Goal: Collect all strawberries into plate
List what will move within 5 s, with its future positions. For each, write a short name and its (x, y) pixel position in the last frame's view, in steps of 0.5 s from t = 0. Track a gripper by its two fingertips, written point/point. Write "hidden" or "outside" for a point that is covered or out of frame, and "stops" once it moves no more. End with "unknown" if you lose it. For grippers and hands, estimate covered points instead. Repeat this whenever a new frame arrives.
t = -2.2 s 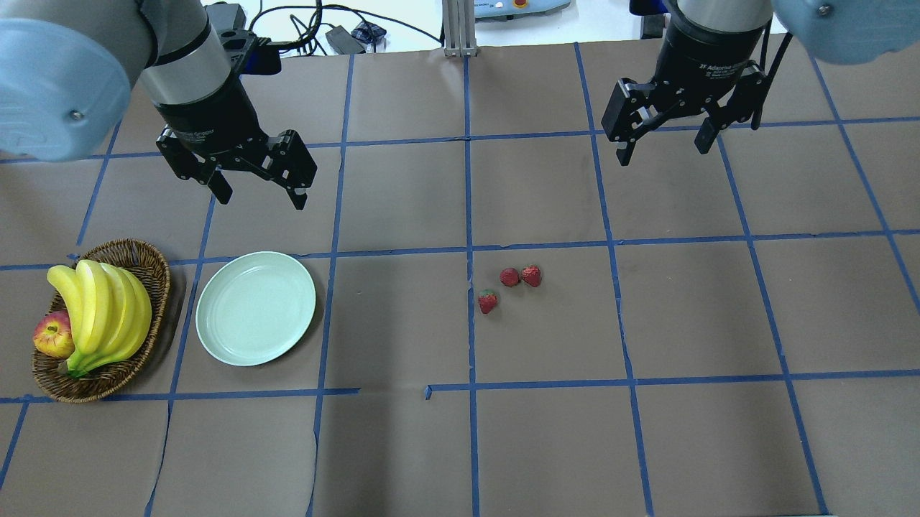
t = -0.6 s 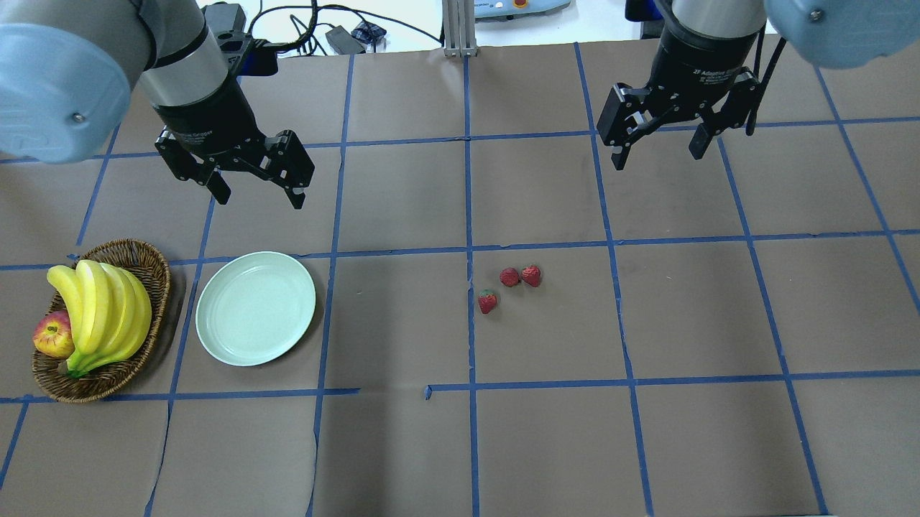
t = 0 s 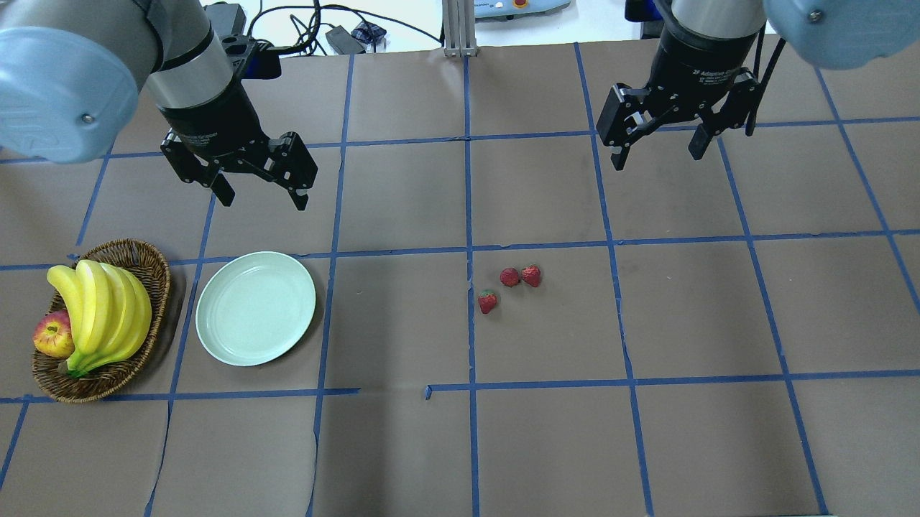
robot's left gripper: (234, 202)/(302, 205) (236, 203)/(303, 205) (237, 204)/(304, 207) (243, 207)/(309, 210) (247, 219)/(312, 222) (250, 220)/(315, 223) (255, 222)/(320, 225) (268, 226)/(333, 229) stops
robot's right gripper: (618, 165)/(690, 155) (613, 171)/(683, 160) (601, 176)/(669, 166) (574, 195)/(636, 184) (543, 228)/(597, 218) (530, 243)/(581, 239) (517, 242)/(567, 256) (519, 257)/(564, 281) (520, 258)/(560, 285) (519, 265)/(548, 287) (526, 266)/(541, 278)

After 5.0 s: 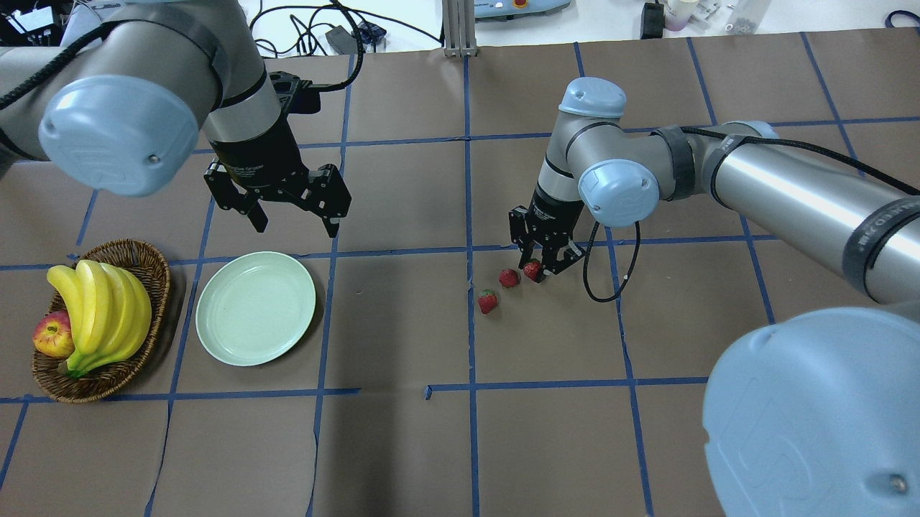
red strawberry: (533, 269) (507, 249) (480, 229) (461, 235) (448, 265) (436, 294) stops
robot's left gripper: (267, 228)/(332, 232) (260, 223)/(326, 226) (232, 209)/(298, 208) (215, 210)/(280, 206) (218, 215)/(282, 211) (223, 229)/(287, 225) (224, 233)/(287, 228) (226, 227)/(289, 222) (238, 218)/(300, 215) (252, 218)/(315, 218) (256, 219)/(320, 219)
robot's right gripper: (526, 266)/(540, 278) (535, 214)/(552, 226) (488, 200)/(508, 210) (431, 243)/(451, 248) (423, 281)/(442, 285) (424, 292)/(448, 297) (413, 284)/(458, 293) (416, 250)/(468, 269) (469, 240)/(514, 266) (515, 249)/(558, 276) (510, 239)/(547, 270)

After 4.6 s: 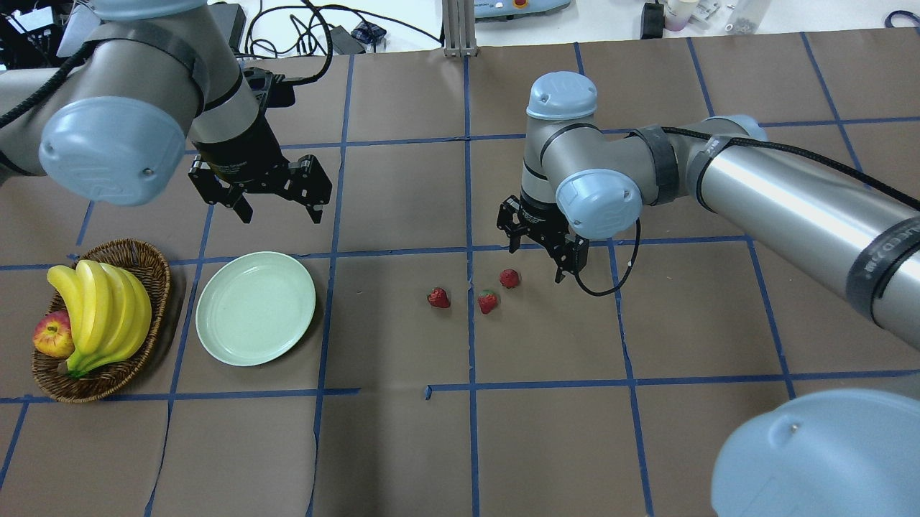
small round strawberry: (509, 277) (509, 277) (509, 277) (509, 277) (509, 277) (506, 274) (506, 277) (507, 278) (504, 275) (492, 243) (449, 238)
robot's right gripper: (517, 250)/(559, 277) (506, 239)/(543, 271) (486, 254)/(522, 284) (484, 254)/(516, 280) (491, 259)/(519, 281) (490, 263)/(520, 286) (487, 261)/(523, 288) (490, 264)/(523, 288) (499, 274)/(513, 284) (491, 238)/(505, 247) (442, 235)/(459, 243)

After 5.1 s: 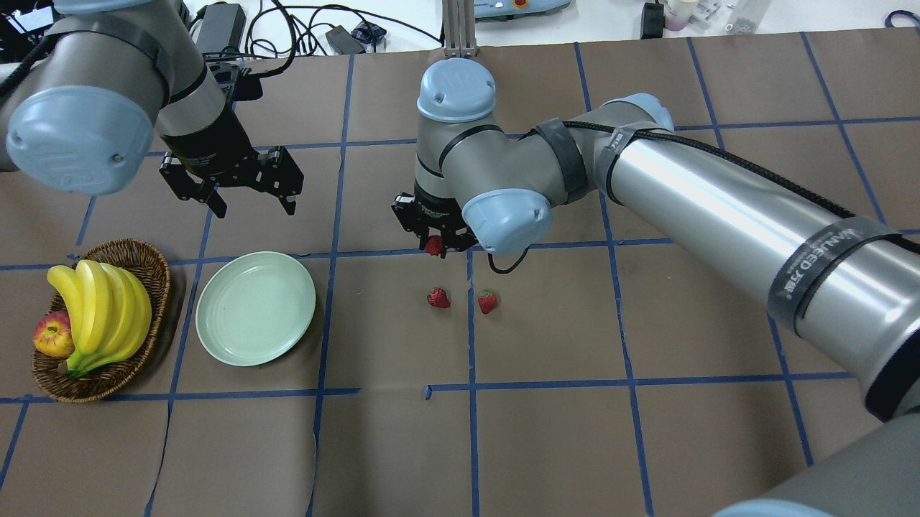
small round strawberry: (433, 244) (409, 276) (405, 292) (404, 301) stops
robot's left gripper: (228, 214)/(292, 210) (219, 215)/(282, 210) (220, 217)/(283, 212) (220, 218)/(283, 212) (221, 217)/(284, 211) (222, 213)/(285, 208) (230, 213)/(293, 209) (244, 216)/(307, 214) stops
robot's right gripper: (429, 245)/(446, 252) (398, 281)/(416, 285) (395, 298)/(413, 301) (380, 295)/(423, 302) (370, 267)/(425, 275) (421, 257)/(475, 247) (476, 260)/(525, 237) (478, 285)/(524, 262) (467, 299)/(514, 279) (474, 309)/(512, 293) (473, 310)/(510, 295)

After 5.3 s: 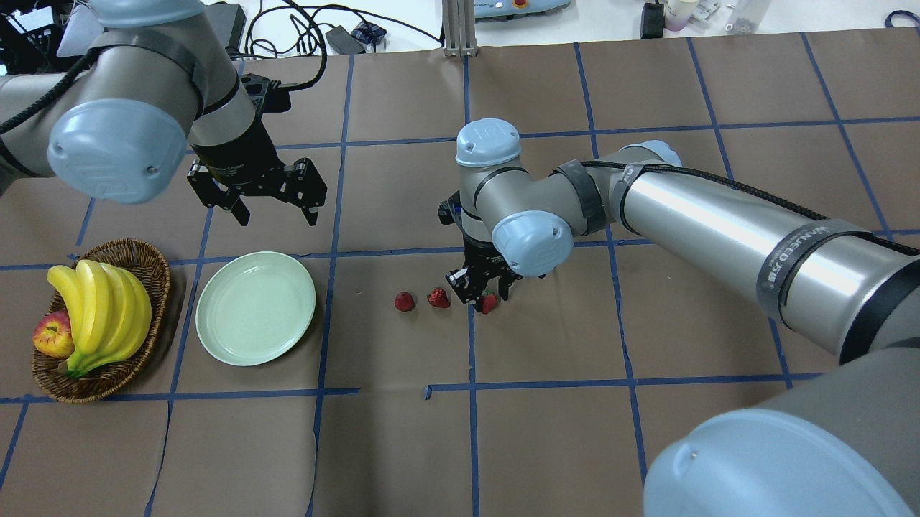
strawberry with green top: (487, 302) (486, 285) (462, 262) (411, 266) (383, 292) (364, 313) stops
robot's left gripper: (250, 221)/(312, 220) (249, 219)/(311, 218) (244, 218)/(306, 217) (212, 216)/(274, 212) (194, 214)/(255, 210) (196, 215)/(256, 212) (196, 215)/(256, 212) (197, 213)/(258, 209) (215, 210)/(275, 207) (263, 234)/(322, 233) (302, 275)/(357, 271)
robot's right gripper: (477, 308)/(506, 295) (482, 293)/(497, 286) (462, 258)/(479, 252) (407, 269)/(424, 262) (368, 302)/(385, 295) (358, 316)/(375, 310) (345, 315)/(386, 299) (347, 283)/(398, 262) (424, 223)/(481, 207) (550, 179)/(612, 164) (574, 177)/(637, 162)

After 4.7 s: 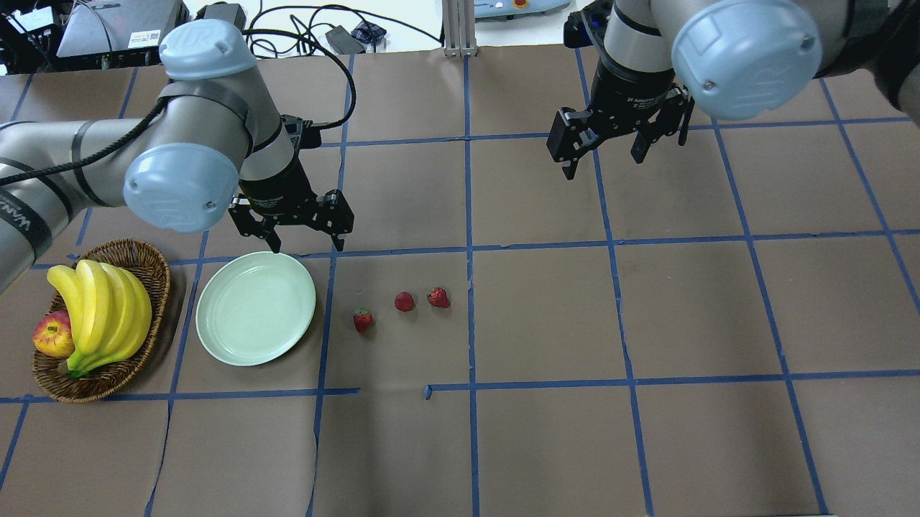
strawberry with green top: (364, 319) (364, 319) (364, 319) (366, 320) (364, 320) (308, 298) (255, 279) (249, 280) stops
robot's left gripper: (280, 249)/(338, 247) (318, 293)/(371, 285) (336, 309)/(383, 301) (348, 322)/(388, 314) (352, 318)/(369, 316) (294, 275)/(313, 275) (242, 287)/(260, 290) (231, 278)/(272, 284) (254, 257)/(305, 260) (323, 270)/(374, 260) (368, 296)/(416, 280)
robot's right gripper: (570, 174)/(633, 159) (574, 179)/(637, 165) (574, 187)/(636, 173) (573, 189)/(635, 175) (573, 190)/(635, 176) (574, 193)/(636, 179) stops

